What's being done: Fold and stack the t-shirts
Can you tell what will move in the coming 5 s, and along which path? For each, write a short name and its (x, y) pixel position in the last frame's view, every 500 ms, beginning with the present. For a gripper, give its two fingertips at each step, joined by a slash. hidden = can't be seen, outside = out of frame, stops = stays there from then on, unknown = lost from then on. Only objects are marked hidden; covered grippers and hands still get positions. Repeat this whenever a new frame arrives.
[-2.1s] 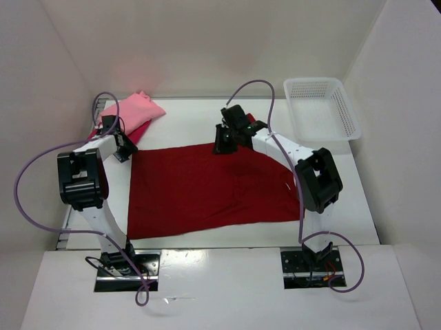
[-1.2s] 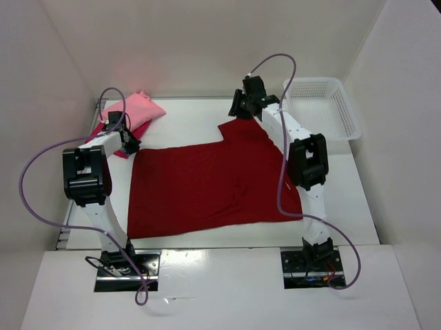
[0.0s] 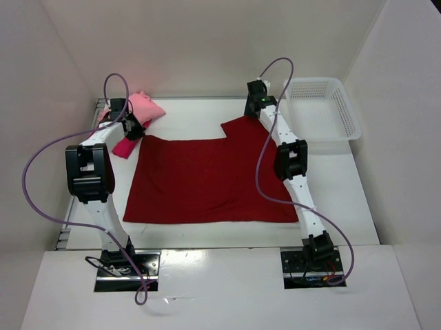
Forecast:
dark red t-shirt: (212, 177) (212, 177) (213, 177) (213, 179) (214, 189) (214, 193) stops
robot's left gripper: (144, 135)/(144, 135) (145, 141)/(145, 141) (143, 136)/(143, 136) (137, 146)/(137, 146) (133, 162)/(133, 162) (131, 175)/(131, 175) (121, 169)/(123, 167) (154, 175)/(156, 174) (157, 180)/(159, 179) (158, 178)/(160, 177) (163, 156)/(165, 155)
robot's right gripper: (250, 114)/(257, 116) (252, 112)/(252, 112) (255, 101)/(255, 101) (272, 134)/(272, 134) (284, 165)/(284, 165) (289, 190)/(289, 190) (285, 192)/(286, 192) (245, 178)/(254, 179) (244, 181)/(245, 181) (238, 200)/(242, 200) (246, 189)/(246, 189)

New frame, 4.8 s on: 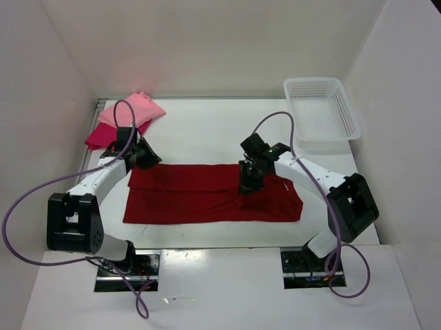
dark red t-shirt: (213, 193) (213, 193) (213, 193) (213, 193) (213, 193) (211, 192) (205, 191) (205, 191) (205, 191) (204, 189) (197, 177)
robot's left gripper: (159, 161)/(161, 160) (173, 162)/(175, 161) (178, 160)/(180, 159) (200, 165)/(202, 164) (197, 165)/(199, 163) (184, 168)/(186, 166) (176, 165)/(179, 163) (171, 170)/(173, 168) (167, 160)/(169, 158) (187, 153)/(187, 153) (188, 153)/(188, 153)
robot's right gripper: (239, 194)/(242, 195) (242, 206)/(242, 206) (239, 202)/(241, 203) (259, 166)/(262, 167) (282, 160)/(284, 161) (290, 164)/(290, 164) (275, 148)/(275, 148) (273, 164)/(273, 164) (271, 156)/(273, 157) (251, 185)/(251, 185) (227, 135)/(227, 135)

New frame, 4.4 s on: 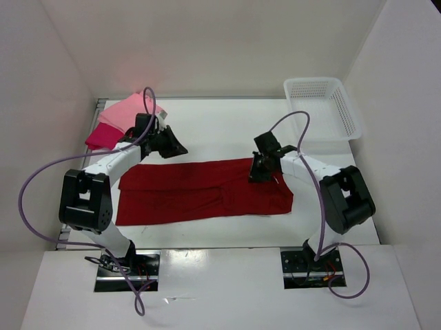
dark red t-shirt: (205, 191) (198, 180) (191, 168) (185, 158) (187, 159) (204, 164) (227, 171) (226, 170) (222, 164) stops
robot's left gripper: (186, 151)/(186, 151) (189, 153)/(189, 153) (185, 154)/(187, 153) (171, 147)/(175, 145) (172, 157)/(176, 154) (181, 160)/(185, 158) (195, 138)/(203, 134) (212, 121)/(212, 121) (193, 123)/(197, 119) (180, 164)/(187, 159) (179, 208)/(184, 205)
robot's right gripper: (250, 180)/(250, 180) (234, 152)/(234, 152) (229, 123)/(233, 124) (199, 177)/(201, 178) (195, 181)/(197, 182) (241, 183)/(241, 183) (253, 179)/(259, 181) (251, 179)/(257, 181) (249, 178)/(258, 182) (256, 198)/(259, 199) (255, 207)/(259, 210)

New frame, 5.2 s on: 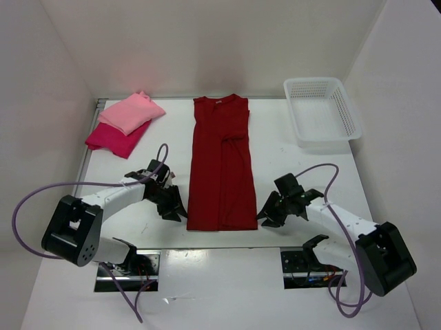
dark red t-shirt: (222, 164) (222, 164) (222, 164) (222, 157) (222, 144) stops
robot's left gripper: (181, 220)/(187, 217) (181, 229)/(187, 225) (188, 227)/(189, 227) (189, 209)/(189, 209) (192, 158)/(192, 158) (191, 151)/(192, 150) (190, 141)/(194, 137) (205, 176)/(209, 172) (193, 182)/(202, 176) (187, 186)/(193, 181) (191, 183)/(192, 182)
robot's right gripper: (255, 219)/(261, 224) (254, 224)/(258, 227) (254, 225)/(254, 225) (253, 200)/(253, 200) (256, 155)/(256, 155) (252, 142)/(252, 142) (251, 132)/(255, 133) (235, 159)/(235, 159) (241, 171)/(243, 172) (254, 178)/(262, 181) (251, 180)/(252, 181)

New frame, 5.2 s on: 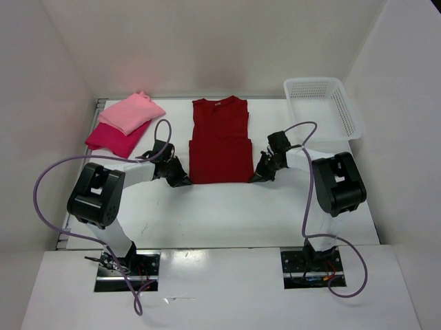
dark red t-shirt: (220, 142) (218, 158) (215, 152) (213, 143) (214, 140) (215, 140) (218, 139) (224, 133) (143, 97) (131, 116) (131, 118)
robot's left gripper: (192, 183)/(192, 183) (184, 194)/(184, 194) (183, 143)/(183, 143) (181, 129)/(181, 129) (176, 120)/(182, 115) (180, 151)/(190, 142) (187, 147)/(195, 141) (214, 128)/(214, 128) (134, 90)/(137, 85) (113, 141)/(119, 122) (123, 161)/(133, 145)
robot's right gripper: (251, 180)/(251, 180) (251, 196)/(251, 196) (250, 139)/(250, 139) (238, 118)/(238, 118) (235, 110)/(239, 112) (232, 149)/(232, 149) (244, 151)/(251, 153) (250, 151)/(257, 153) (249, 155)/(255, 158) (244, 157)/(256, 162) (236, 164)/(254, 170)

